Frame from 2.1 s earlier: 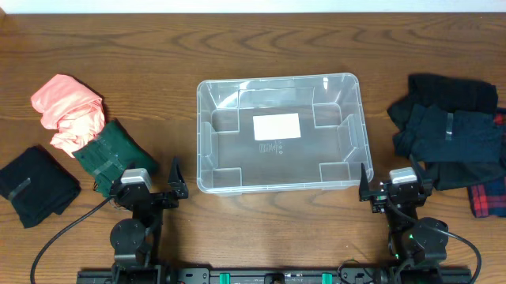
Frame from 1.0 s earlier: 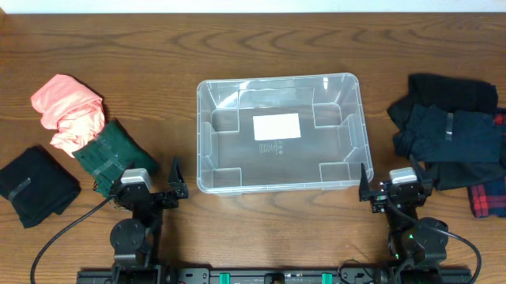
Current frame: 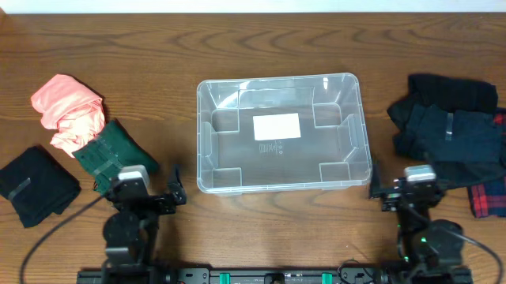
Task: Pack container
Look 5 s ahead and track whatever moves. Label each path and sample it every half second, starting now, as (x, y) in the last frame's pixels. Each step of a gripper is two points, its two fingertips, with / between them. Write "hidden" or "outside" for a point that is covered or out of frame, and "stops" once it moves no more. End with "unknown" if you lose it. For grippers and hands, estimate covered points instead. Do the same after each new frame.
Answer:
navy folded garment: (449, 135) (449, 135) (449, 135) (449, 135) (447, 127) (415, 98) (324, 108) (309, 129) (304, 135) stops
robot's left gripper: (133, 170)/(174, 164) (124, 154)/(168, 145) (130, 152)/(172, 142) stops
robot's right gripper: (375, 159)/(424, 155) (393, 128)/(443, 124) (409, 133)/(453, 131) (426, 147)/(452, 146) (436, 140)/(442, 140) (402, 98)/(403, 98) (321, 123)/(321, 123) (287, 132)/(324, 127) (406, 82)/(460, 90) (420, 132)/(464, 127) (426, 146)/(462, 140)

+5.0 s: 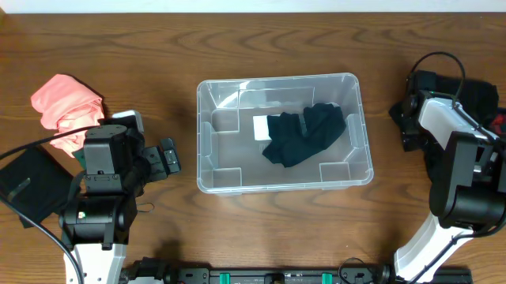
large black garment: (452, 129) (454, 124) (372, 97) (280, 104) (258, 122) (264, 126) (270, 133) stops
robot's right gripper: (426, 146)/(462, 140) (441, 144)/(449, 143) (396, 88)/(404, 87) (279, 125)/(282, 121) (282, 150)/(284, 146) (273, 138)/(290, 107) (243, 127)/(252, 114) (244, 149)/(256, 132) (375, 83)/(423, 77) (450, 145)/(492, 151) (475, 156)/outside

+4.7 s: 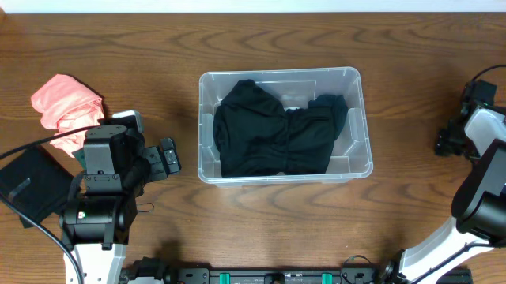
red plaid shirt: hidden (496, 161) hidden (478, 131) (336, 65) (281, 131) (281, 140) stops
robot's left gripper: (130, 153)/(172, 143) (130, 153)/(172, 143) (130, 153)/(172, 143) (130, 153)/(172, 143) (130, 153)/(172, 143) (130, 153)/(172, 143) (130, 153)/(172, 143) (130, 153)/(172, 143) (129, 152)/(172, 142) (69, 182)/(100, 150) (94, 178)/(116, 150)
robot's right gripper: (456, 154)/(497, 161) (485, 159)/outside (501, 167)/outside (471, 122)/(480, 123) (337, 90)/(344, 85) (288, 147)/(292, 140) (271, 143)/(297, 108) (284, 153)/(297, 141) (276, 149)/(301, 129) (346, 112)/(393, 99) (351, 114)/(398, 103)

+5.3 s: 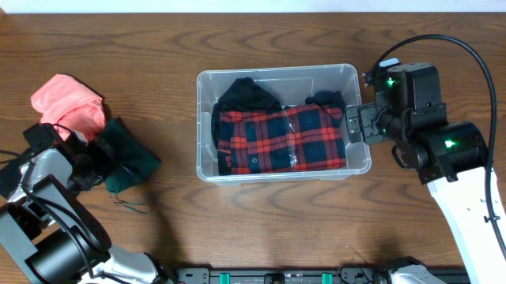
green folded garment: (122, 157) (175, 140) (263, 113) (306, 123) (314, 128) (316, 126) stops
pink garment: (70, 114) (70, 114) (70, 114) (70, 114) (70, 114) (70, 114) (70, 114) (70, 114) (72, 113) (75, 113) (95, 109)
robot's left gripper: (111, 167)/(117, 160) (118, 128)/(121, 126) (250, 105)/(253, 106) (304, 130)/(307, 130) (266, 117)/(297, 118) (151, 135)/(184, 115) (119, 148)/(153, 124) (40, 148)/(65, 115) (30, 124)/(51, 96) (49, 132)/(68, 105) (92, 108)/(94, 106)
robot's right gripper: (351, 114)/(398, 103) (361, 111)/(409, 104) (384, 108)/(433, 111) (384, 109)/(433, 112) (366, 105)/(399, 99) (311, 121)/(328, 113) (302, 117)/(323, 107) (320, 111)/(358, 92) (328, 120)/(368, 102) (329, 122)/(368, 105) (333, 122)/(374, 106)

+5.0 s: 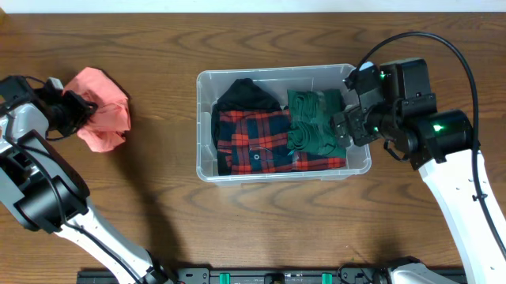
pink garment: (97, 109) (161, 83) (231, 92) (270, 123) (267, 125) stops
small black folded garment: hidden (37, 186) (37, 186) (37, 186) (37, 186) (37, 186) (39, 184) (47, 173) (55, 162) (93, 151) (151, 139)
robot's left gripper: (94, 107)/(95, 105) (141, 62)/(143, 61) (266, 99)/(268, 98) (253, 122)/(279, 118) (153, 103)/(190, 87) (63, 153)/(91, 117) (5, 189)/(16, 148) (9, 226)/(15, 188) (30, 193)/(36, 173) (72, 140)/(73, 138) (175, 89)/(177, 88)
robot's right gripper: (335, 121)/(376, 106) (371, 115)/(418, 113) (371, 116)/(418, 115) (358, 115)/(401, 109) (282, 103)/(306, 85) (260, 137)/(281, 119) (291, 111)/(326, 85) (320, 118)/(357, 97) (320, 117)/(357, 96) (324, 115)/(361, 95) (340, 111)/(380, 97)

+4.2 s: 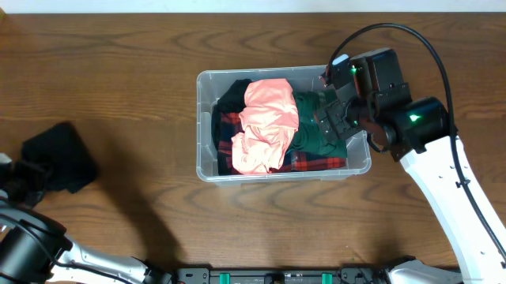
clear plastic bin: (282, 124) (282, 124) (282, 124) (282, 124) (282, 124) (282, 124) (288, 124) (293, 124) stops
large black garment: (270, 130) (270, 130) (270, 130) (270, 130) (270, 130) (270, 130) (277, 131) (281, 131) stops
red plaid shirt: (281, 140) (281, 140) (281, 140) (281, 140) (281, 140) (281, 140) (288, 141) (293, 141) stops
green folded garment: (316, 124) (316, 124) (316, 124) (316, 124) (316, 124) (316, 124) (323, 125) (329, 125) stops
pink garment: (265, 126) (266, 126) (267, 126) (267, 126) (267, 126) (266, 127) (273, 127) (277, 126) stops
small black folded garment: (58, 158) (116, 146) (175, 135) (225, 125) (222, 124) (225, 129) (230, 130) (235, 131) stops
robot's left gripper: (47, 169)/(47, 167) (101, 97)/(103, 96) (202, 106)/(204, 105) (210, 129)/(221, 121) (148, 123)/(181, 102) (112, 142)/(145, 115) (112, 141)/(146, 116) (112, 144)/(148, 120) (112, 144)/(148, 120) (121, 140)/(161, 125) (135, 147)/(173, 137)
robot's right gripper: (320, 117)/(357, 96) (336, 112)/(376, 96) (340, 112)/(380, 97) (335, 111)/(375, 96) (261, 87)/(278, 66) (227, 145)/(239, 124) (239, 134)/(255, 111) (224, 136)/(238, 110) (229, 150)/(243, 125) (277, 85)/(315, 62) (356, 83)/(401, 85)

